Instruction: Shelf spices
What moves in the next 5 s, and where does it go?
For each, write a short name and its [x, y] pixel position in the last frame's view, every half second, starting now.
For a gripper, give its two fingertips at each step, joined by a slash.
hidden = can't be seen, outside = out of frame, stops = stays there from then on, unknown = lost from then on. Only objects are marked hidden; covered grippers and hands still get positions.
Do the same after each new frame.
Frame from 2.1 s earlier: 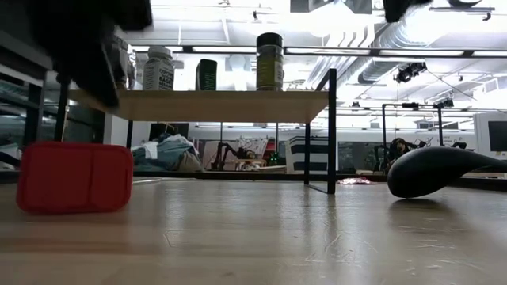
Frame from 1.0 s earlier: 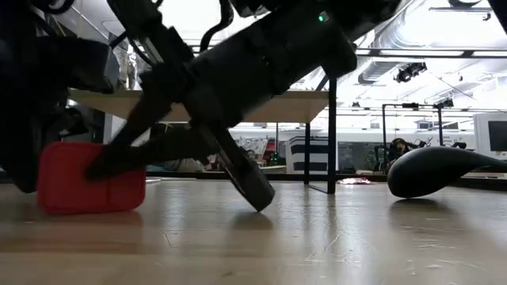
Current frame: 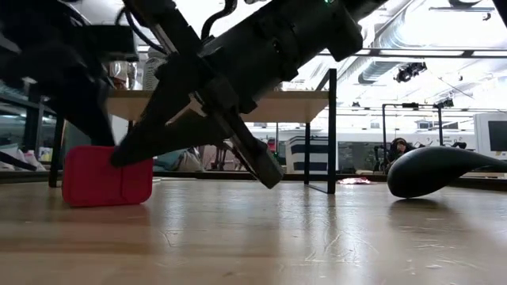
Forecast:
red-lidded smoked paprika tin: [107, 176] [76, 177] [46, 179] [46, 179] [46, 179] [46, 179] [50, 179] [59, 158] [59, 149] stops
robot's left gripper: [110, 131]/[110, 131] [85, 149]/[85, 149] [28, 144]/[28, 144] outside [15, 105]/[15, 105] outside outside [31, 187]/[31, 187] [32, 189]/[32, 189] outside outside
robot's right gripper: [116, 160]/[116, 160] [153, 185]/[153, 185] [153, 167]/[153, 167] [173, 163]/[173, 163] [164, 184]/[164, 184] [144, 187]/[144, 187] [132, 169]/[132, 169] [126, 157]/[126, 157] [107, 84]/[107, 84] [133, 36]/[133, 36] [271, 54]/[273, 57]

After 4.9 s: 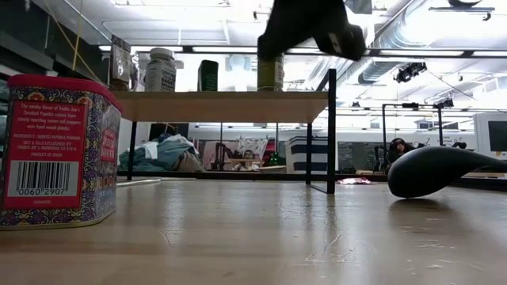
red-lidded smoked paprika tin: [58, 152] [58, 152] [58, 152] [58, 152] [68, 153] [95, 156] [105, 157] [105, 157] [107, 157] [110, 157] [145, 112]
robot's left gripper: outside outside outside [28, 3]/[28, 2] [47, 98]/[47, 98] [55, 74]/[55, 74] [15, 1]/outside [96, 64]/[64, 16] [117, 91]/[92, 60] [119, 125]/[99, 108] [151, 89]/[150, 66]
robot's right gripper: [260, 57]/[261, 57] [310, 59]/[322, 84] [314, 64]/[324, 86] [317, 73]/[330, 92] [313, 75]/[327, 93] [310, 75]/[325, 92] [307, 74]/[323, 92] [306, 76]/[325, 94] [322, 89]/[338, 102] [324, 93]/[340, 104] [332, 94]/[347, 104]

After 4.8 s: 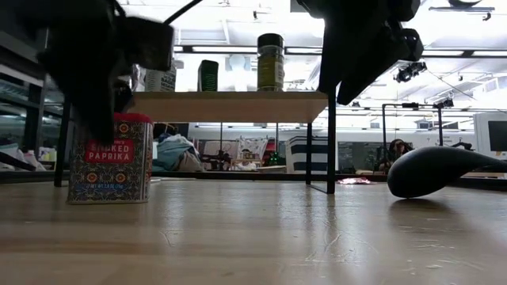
red-lidded smoked paprika tin: [110, 157] [214, 22] [225, 50] [232, 60] [230, 68] [228, 71] [228, 71] [237, 74] [245, 76] stops
robot's left gripper: [116, 139]/[106, 126] [210, 9]/outside [216, 46]/[232, 31] [228, 45]/[243, 30] [228, 45]/[245, 28] outside [207, 47]/[207, 47] [215, 50]/[215, 50] [215, 18]/[215, 18] outside outside
robot's right gripper: [324, 94]/[340, 105] [348, 87]/[362, 97] [342, 84]/[356, 95] [341, 83]/[355, 95] [341, 83]/[355, 95] [343, 84]/[356, 95] [346, 88]/[349, 90] [348, 87]/[348, 87] [363, 82]/[363, 82] [277, 53]/[277, 53] [250, 68]/[250, 68]

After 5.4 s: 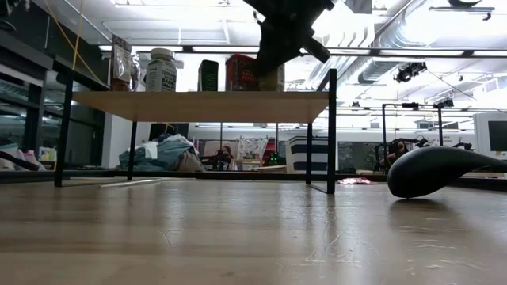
red-lidded smoked paprika tin: [245, 76] [245, 76] [245, 76] [245, 77] [245, 77] [246, 78] [246, 80] [246, 80] [246, 80] [246, 80] [251, 85]
black-capped spice jar: [272, 66] [274, 67] [274, 67] [274, 68] [274, 68] [273, 69] [273, 70] [273, 70] [273, 70] [273, 70] [277, 77]
wooden shelf with black frame: [201, 121] [201, 121] [201, 121] [203, 122] [205, 122] [206, 123] [210, 124] [211, 124] stops
white sesame seed bottle: [160, 72] [160, 72] [160, 72] [162, 73] [164, 74] [166, 76] [170, 79] [170, 79] [170, 79] [170, 79] [173, 82]
dark green spice tin: [208, 78] [208, 78] [208, 78] [208, 78] [209, 79] [211, 81] [213, 83] [213, 83] [213, 83] [213, 83] [216, 87]
shiny spice pouch: [124, 66] [124, 66] [124, 66] [126, 67] [129, 69] [132, 71] [138, 74] [139, 75] stops
robot's left gripper: outside outside outside [23, 4]/[23, 4] [63, 18]/[63, 18] [84, 31]/[84, 31] [115, 48]/[115, 48] [111, 45]/[111, 45] [106, 43]/[106, 43] [106, 44]/[106, 44] [101, 53]/[101, 53]
robot's right gripper: [255, 75]/[255, 75] [285, 22]/[285, 22] outside outside [369, 15]/[369, 15] [345, 71]/[345, 71] [357, 126]/[357, 126] [368, 129]/[368, 129] [348, 98]/[348, 98] [307, 109]/[307, 109] [311, 133]/[311, 133]

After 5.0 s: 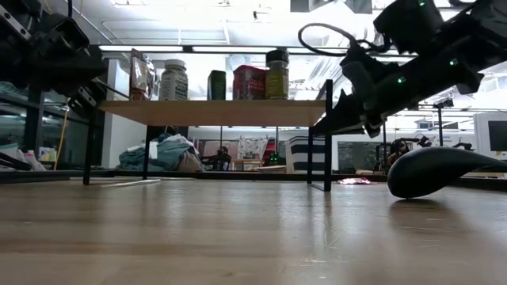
robot's left gripper: [101, 53]/[101, 53] [103, 61]/[103, 61] [116, 72]/[116, 72] [117, 73]/[117, 73] [113, 41]/[113, 41] stops
robot's right gripper: [311, 133]/[311, 133] [348, 124]/[348, 124] [372, 148]/[372, 148] [392, 178]/[392, 178] [389, 124]/[389, 124] [393, 67]/[393, 67] [393, 74]/[393, 74] stops

